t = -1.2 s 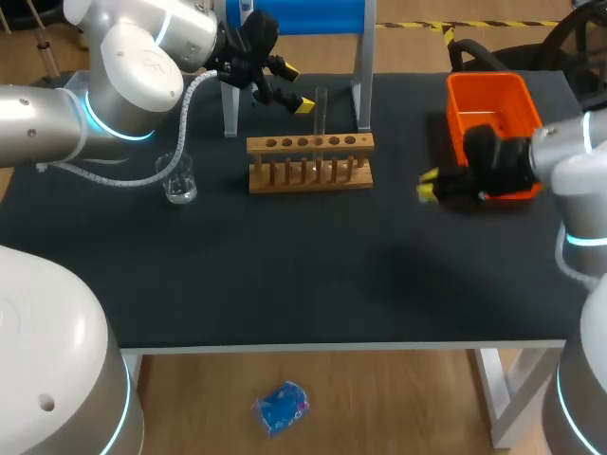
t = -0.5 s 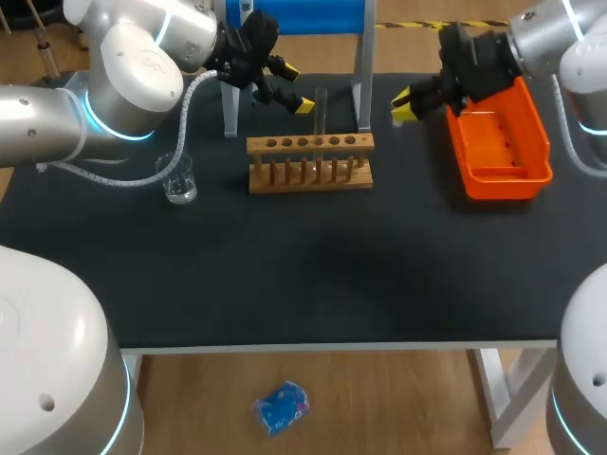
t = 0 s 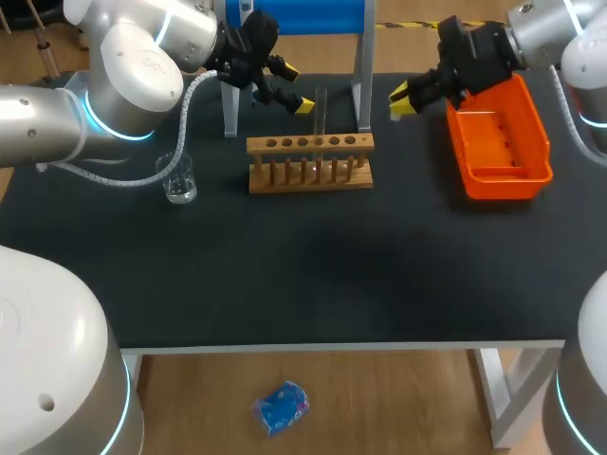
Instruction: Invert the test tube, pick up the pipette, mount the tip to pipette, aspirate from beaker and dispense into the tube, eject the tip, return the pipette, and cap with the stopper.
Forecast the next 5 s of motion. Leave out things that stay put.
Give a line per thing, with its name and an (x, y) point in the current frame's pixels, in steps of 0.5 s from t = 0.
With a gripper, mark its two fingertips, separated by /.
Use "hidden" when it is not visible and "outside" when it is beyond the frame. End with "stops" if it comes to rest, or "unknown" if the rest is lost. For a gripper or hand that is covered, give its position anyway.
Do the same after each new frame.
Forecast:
small white stopper: (396, 115) (360, 91) (337, 84) (321, 82) (319, 84) (321, 83) (322, 84) (322, 84) (322, 87) (322, 90) (322, 93)
robot's right gripper: (388, 109)/(388, 103) (351, 86)/(350, 80) (323, 80)/(322, 73) (313, 80)/(312, 74) (312, 83)/(311, 76) (314, 81)/(313, 75) (315, 84)/(314, 77) (315, 82)/(314, 76) (316, 87)/(315, 81) (316, 91)/(315, 84) (316, 93)/(315, 87)

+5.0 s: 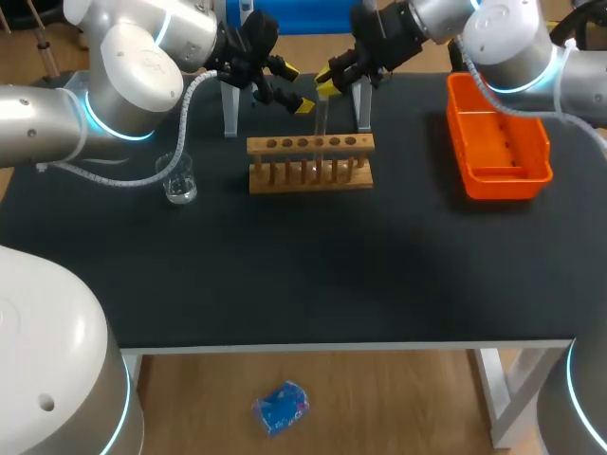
robot's right gripper: (316, 93)/(315, 87) (316, 96)/(315, 90) (317, 99)/(315, 93) (320, 103)/(318, 94) (322, 115)/(317, 85) (326, 93)/(321, 68) (316, 82)/(316, 80) (311, 83)/(311, 82) stops

